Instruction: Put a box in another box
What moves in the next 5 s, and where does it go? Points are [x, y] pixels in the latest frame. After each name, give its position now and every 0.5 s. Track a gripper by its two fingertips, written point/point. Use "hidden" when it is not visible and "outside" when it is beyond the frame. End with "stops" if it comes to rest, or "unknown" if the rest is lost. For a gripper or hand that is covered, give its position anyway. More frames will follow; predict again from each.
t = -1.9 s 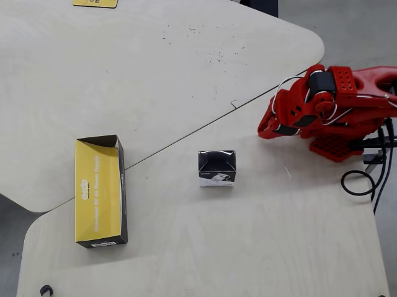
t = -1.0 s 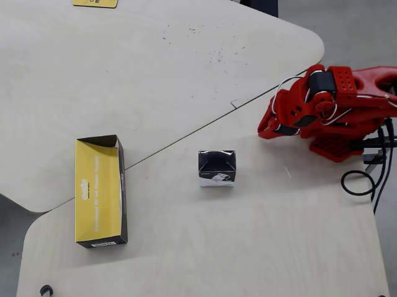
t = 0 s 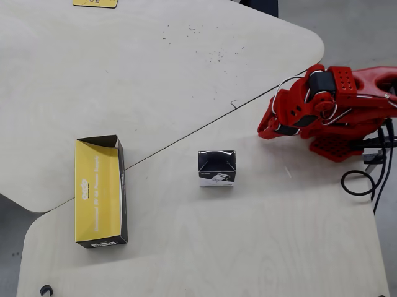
gripper: [260, 134]/[260, 134] [260, 134]/[260, 134] [257, 129]/[257, 129] [215, 89]/[211, 97] [205, 84]/[189, 95] [220, 128]/[213, 154] [214, 151]/[214, 179] [215, 153]/[215, 180] [218, 155]/[217, 181] [213, 158]/[214, 175] [219, 157]/[219, 174]

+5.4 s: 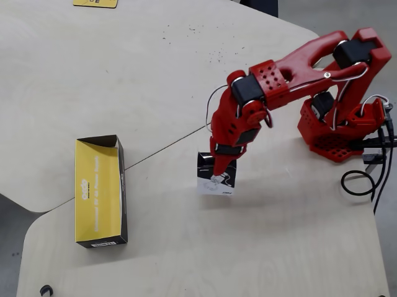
small black and white box: [216, 174] [161, 156] [114, 146] [105, 164] [106, 173] [105, 183] stops
gripper: [215, 154]/[215, 171] [164, 138]/[157, 152] [129, 130]/[115, 136] [121, 156]/[105, 160] [117, 164]/[102, 168] [125, 169]/[105, 177] [132, 154]/[111, 169] [226, 133]/[225, 148] [255, 136]/[255, 136] [261, 136]/[261, 136] [260, 136]/[260, 136]

